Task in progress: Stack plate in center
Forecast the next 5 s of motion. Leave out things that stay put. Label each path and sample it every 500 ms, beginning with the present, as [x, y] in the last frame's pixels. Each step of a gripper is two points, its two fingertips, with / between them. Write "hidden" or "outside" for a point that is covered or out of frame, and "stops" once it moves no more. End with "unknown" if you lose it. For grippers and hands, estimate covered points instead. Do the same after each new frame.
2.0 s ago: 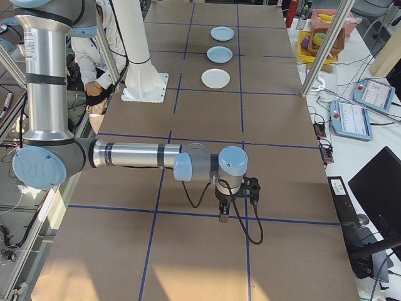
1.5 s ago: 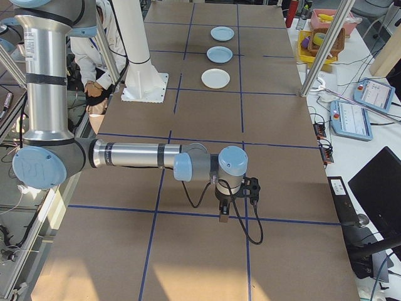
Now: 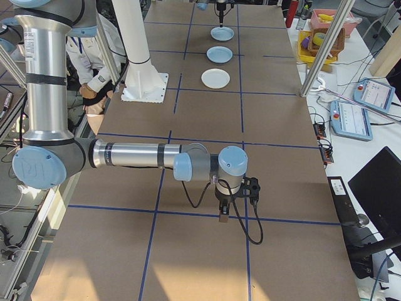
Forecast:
light blue plate: [222, 33] [222, 33] [221, 33] [220, 34] [219, 34] [219, 40] [220, 47] [219, 52] stops
left gripper: [221, 28]/[221, 25] [221, 28]/[221, 26] [220, 28]/[220, 26] [220, 28]/[220, 26] [219, 28]/[219, 26] [219, 33]/[218, 32] [218, 40]/[217, 38] [217, 43]/[216, 41] [216, 51]/[213, 48] [214, 60]/[209, 57] [212, 65]/[209, 63]

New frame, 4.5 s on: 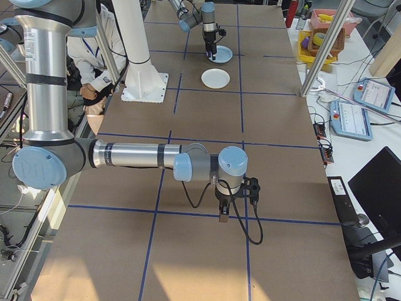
white plate: [216, 78] [216, 78] [216, 78] [214, 77] [214, 71] [217, 61] [219, 52] stops
left gripper: [214, 60]/[209, 57] [212, 65]/[209, 63] [210, 70]/[208, 69] [209, 70]/[208, 69] [211, 64]/[210, 63] [215, 55]/[214, 53] [218, 45]/[218, 44] [219, 43]/[219, 41] [220, 41]/[220, 38] [223, 29]/[223, 27] [226, 17]/[226, 15]

